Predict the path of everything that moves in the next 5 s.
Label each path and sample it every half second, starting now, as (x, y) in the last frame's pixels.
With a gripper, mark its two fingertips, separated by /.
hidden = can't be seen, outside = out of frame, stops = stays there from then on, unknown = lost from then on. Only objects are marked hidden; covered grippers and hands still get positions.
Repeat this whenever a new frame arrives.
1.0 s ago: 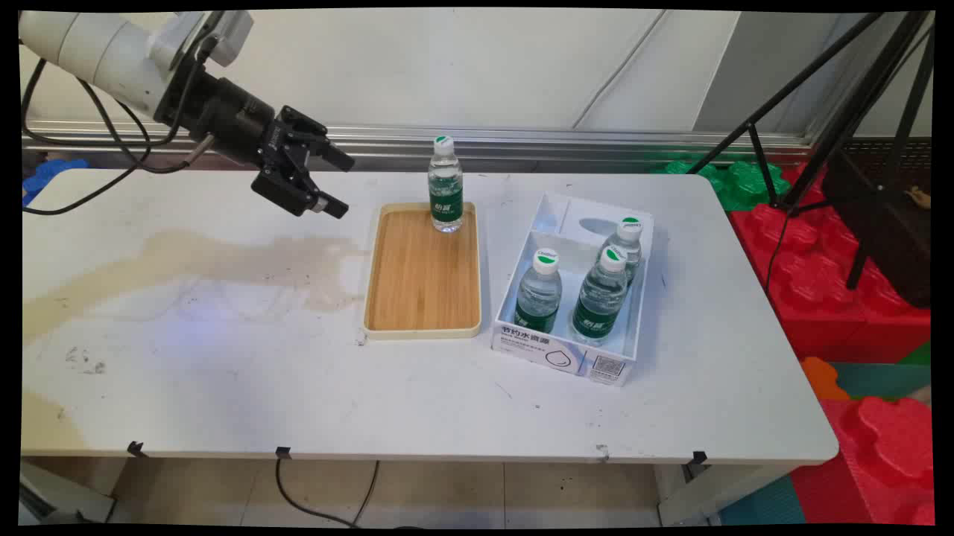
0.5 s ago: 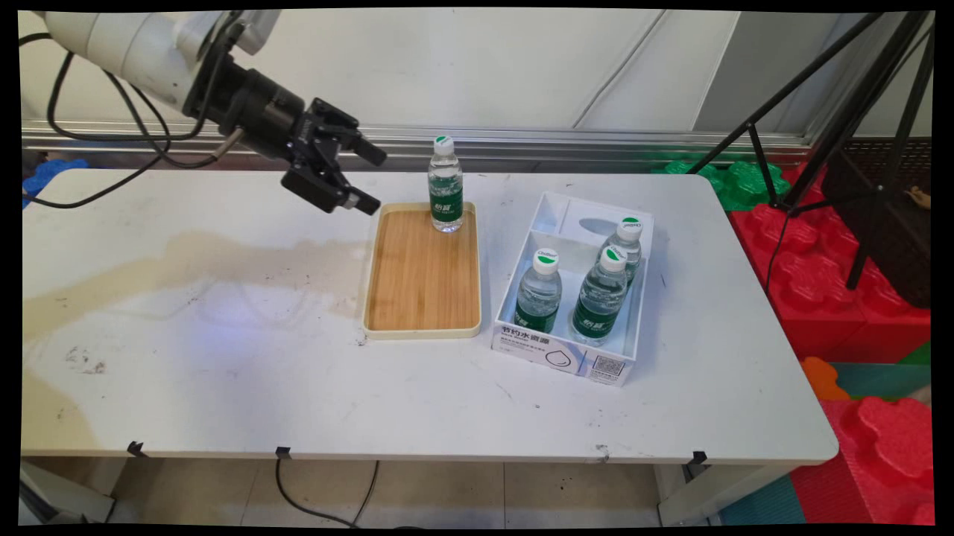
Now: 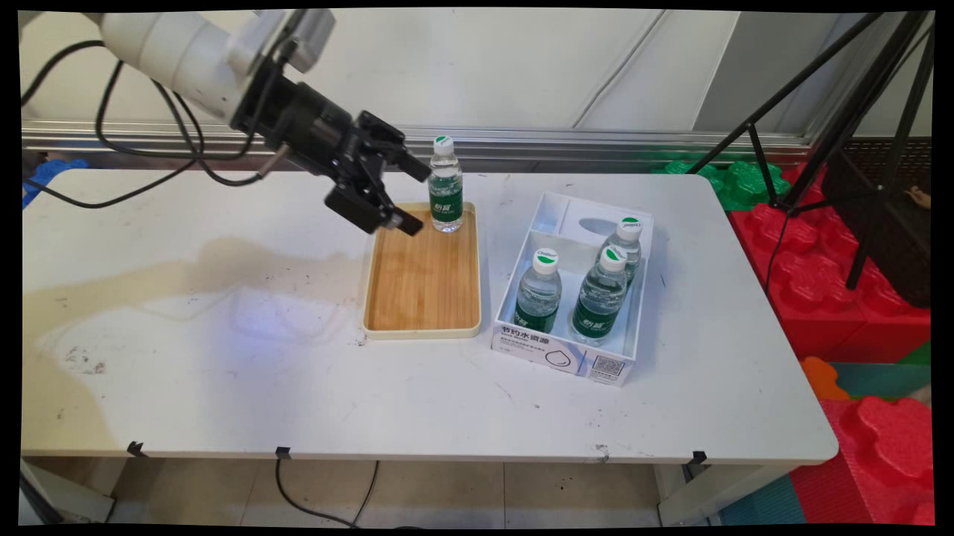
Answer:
water bottle with green label: (538, 298) (538, 298) (538, 298) (538, 298) (538, 298) (540, 297) (544, 291) (543, 271) (532, 236) (499, 199) (448, 193)
black robot gripper: (417, 229)/(426, 174) (462, 280)/(475, 220) (493, 303)/(503, 245) (518, 315)/(526, 260) (538, 318)/(542, 266) (546, 317)/(548, 271) (556, 306)/(553, 272) (556, 284)/(552, 251) (547, 247)/(541, 215) (514, 212)/(508, 179) (460, 200)/(457, 167)

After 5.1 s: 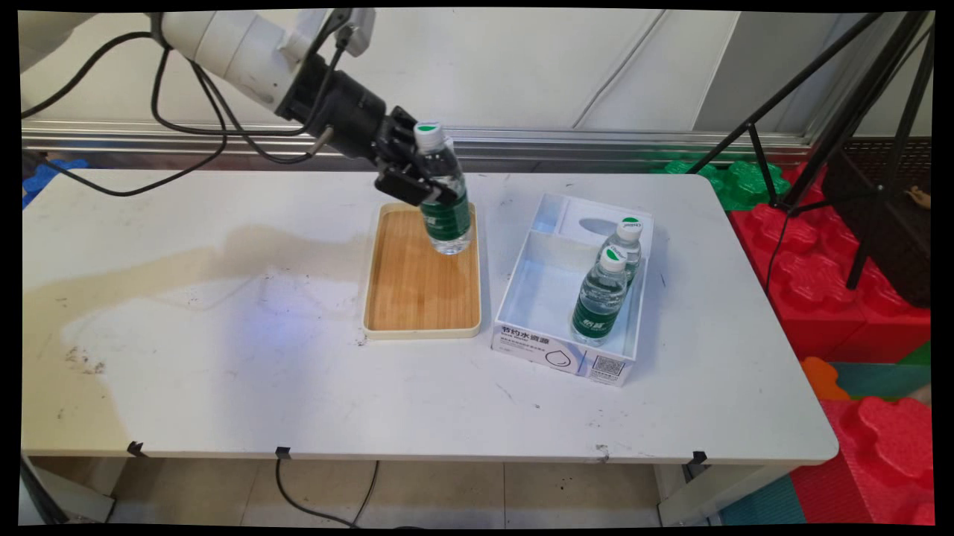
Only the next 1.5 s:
water bottle with green label: (441, 192) (425, 198) (427, 212) (431, 223)
black robot gripper: (453, 198)/(450, 165) (438, 205)/(435, 174) (440, 219)/(439, 189) (444, 229)/(443, 201)

